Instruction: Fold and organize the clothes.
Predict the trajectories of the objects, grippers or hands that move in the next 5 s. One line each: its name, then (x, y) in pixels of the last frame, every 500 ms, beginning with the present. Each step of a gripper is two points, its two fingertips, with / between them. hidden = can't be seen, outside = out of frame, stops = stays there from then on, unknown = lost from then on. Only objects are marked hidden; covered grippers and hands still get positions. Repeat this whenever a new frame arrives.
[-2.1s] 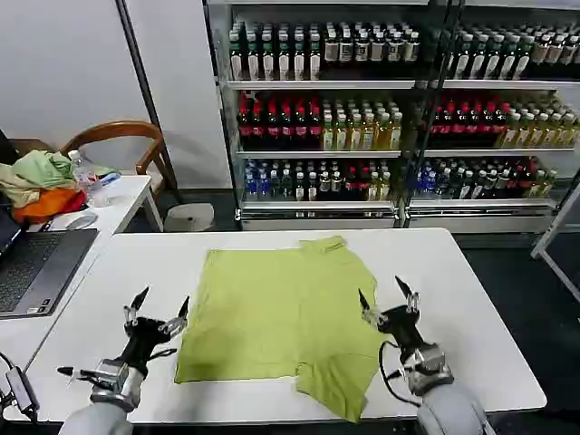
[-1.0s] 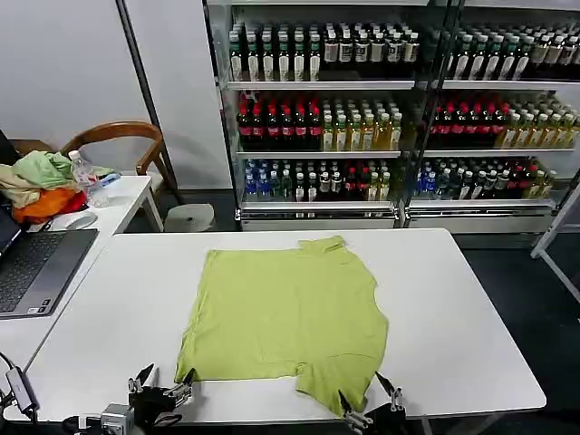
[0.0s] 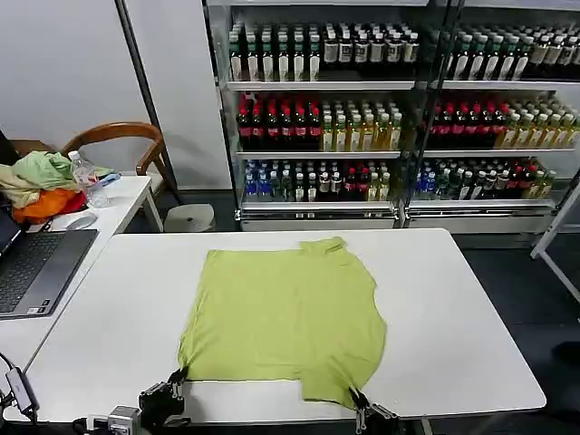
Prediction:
lime green T-shirt: (287, 317) (287, 329) (285, 333) (284, 314) stops
robot's left gripper: (186, 371)/(186, 371) (182, 380)/(182, 380) (166, 382)/(166, 383) (177, 347)/(178, 347) (185, 327)/(186, 327) (191, 317)/(193, 318) (180, 313)/(208, 318) (171, 312)/(201, 316) (172, 324)/(202, 328) (187, 330)/(189, 330) (195, 335)/(196, 335)
robot's right gripper: (356, 386)/(356, 386) (365, 390)/(365, 390) (366, 375)/(366, 375) (362, 334)/(362, 334) (361, 320)/(361, 320) (356, 324)/(356, 324) (340, 325)/(368, 315) (349, 314)/(378, 304) (359, 341)/(388, 330) (371, 347)/(371, 347) (370, 351)/(370, 351)

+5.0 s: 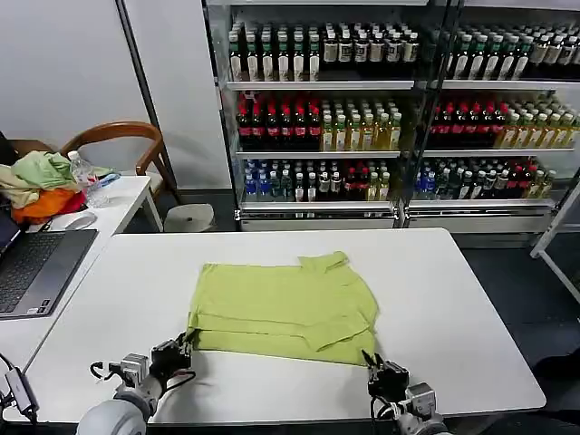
lime green T-shirt: (285, 311) (282, 326) (280, 341) (280, 345) (280, 345) (280, 345) (280, 345) (279, 345) (276, 345) stops
robot's left gripper: (195, 335)/(196, 335) (185, 352)/(187, 353) (162, 374)/(195, 381) (158, 363)/(191, 372) (162, 328)/(194, 335) (173, 303)/(202, 309) (174, 294)/(201, 299) (187, 293)/(189, 293) (192, 297)/(193, 297) stops
robot's right gripper: (370, 351)/(370, 351) (375, 365)/(375, 365) (363, 385)/(394, 371) (375, 369)/(407, 355) (369, 314)/(400, 305) (339, 276)/(367, 270) (329, 273)/(355, 269) (334, 274)/(334, 274) (332, 273)/(332, 273) (334, 271)/(334, 271) (342, 272)/(342, 272)

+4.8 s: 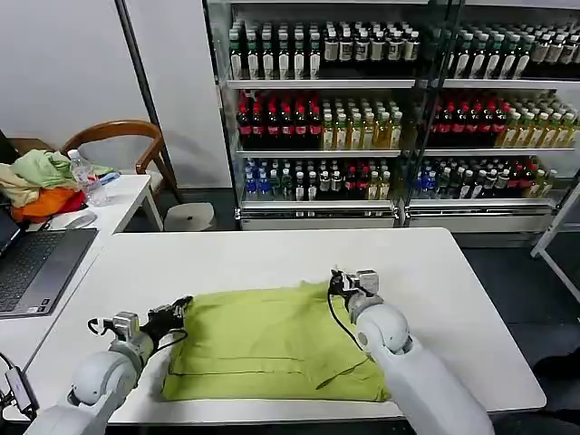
lime green T-shirt: (275, 345) (273, 349) (274, 357) (275, 360) (278, 360) (279, 361) (280, 361) (282, 360) (280, 360) (220, 355) (201, 354)
robot's left gripper: (191, 298)/(192, 298) (189, 308)/(190, 308) (184, 322)/(186, 322) (184, 335)/(186, 335) (174, 341)/(203, 349) (165, 333)/(196, 339) (182, 348)/(185, 348) (191, 358)/(193, 358) (191, 354)/(193, 354) (135, 334)/(137, 333) (80, 313)/(83, 312)
robot's right gripper: (338, 269)/(338, 269) (343, 283)/(343, 283) (350, 301)/(350, 301) (350, 318)/(350, 318) (341, 332)/(365, 324) (345, 326)/(375, 317) (368, 311)/(401, 302) (372, 307)/(406, 298) (374, 307)/(408, 298) (376, 303)/(411, 295) (381, 301)/(416, 293)

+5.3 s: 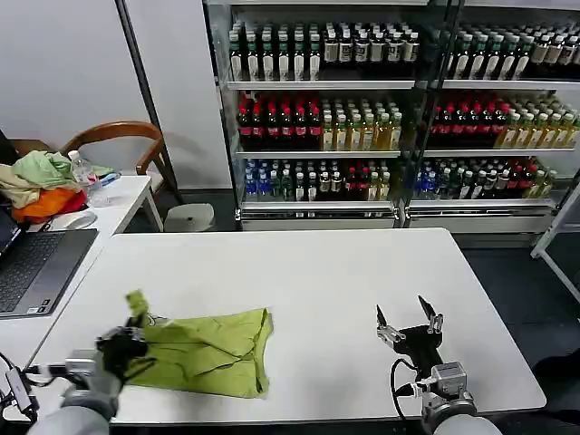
lime green T-shirt: (198, 353) (207, 353) (216, 353) (216, 353) (216, 353) (216, 353) (218, 353) (172, 345) (126, 337) (173, 339) (216, 335)
robot's left gripper: (133, 312)/(136, 312) (215, 325)/(218, 325) (227, 321)/(258, 329) (219, 306)/(252, 313) (165, 326)/(197, 326) (174, 340)/(175, 340) (182, 342)/(183, 342) (183, 333)/(185, 333) (104, 314)/(106, 314) (121, 302)/(123, 302) (240, 315)/(242, 315)
robot's right gripper: (385, 303)/(419, 294) (391, 303)/(426, 296) (390, 301)/(425, 294) (386, 297)/(421, 290) (384, 294)/(419, 287) (383, 292)/(418, 284) (384, 292)/(419, 284) (382, 290)/(417, 282) (373, 287)/(407, 280) stops

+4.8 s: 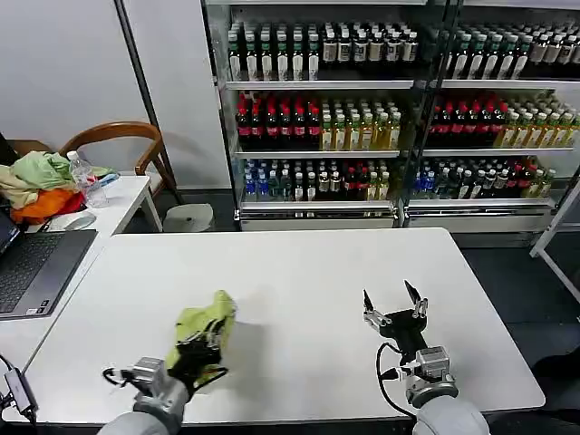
lime green T-shirt: (201, 340) (238, 327) (256, 327) (270, 333) (269, 333) (266, 333) (273, 326) (291, 311) (304, 307) (308, 307) (312, 307)
robot's left gripper: (215, 320)/(217, 320) (260, 307)/(262, 307) (262, 294)/(292, 298) (228, 276)/(259, 280) (173, 284)/(204, 284) (168, 288)/(199, 287) (164, 291)/(195, 290) (164, 296)/(195, 294) (165, 299)/(196, 297) stops
robot's right gripper: (371, 287)/(406, 279) (375, 285)/(410, 277) (378, 282)/(413, 275) (354, 291)/(386, 284) (306, 330)/(334, 325) (311, 336)/(311, 336) (311, 325)/(311, 325) (330, 294)/(330, 294) (345, 295)/(345, 295) (335, 295)/(363, 295) (347, 294)/(376, 292)

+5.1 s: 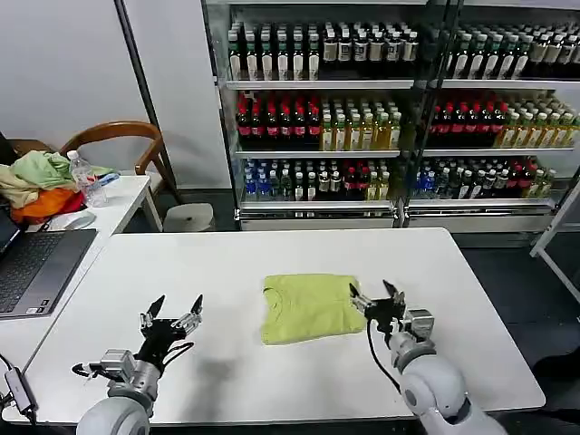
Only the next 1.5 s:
robot's left gripper: (170, 296)/(201, 296) (164, 282)/(198, 285) (160, 264)/(195, 271) (158, 264)/(193, 271)
robot's right gripper: (352, 288)/(381, 285) (371, 258)/(402, 251) (385, 251)/(417, 243) (393, 250)/(425, 241)

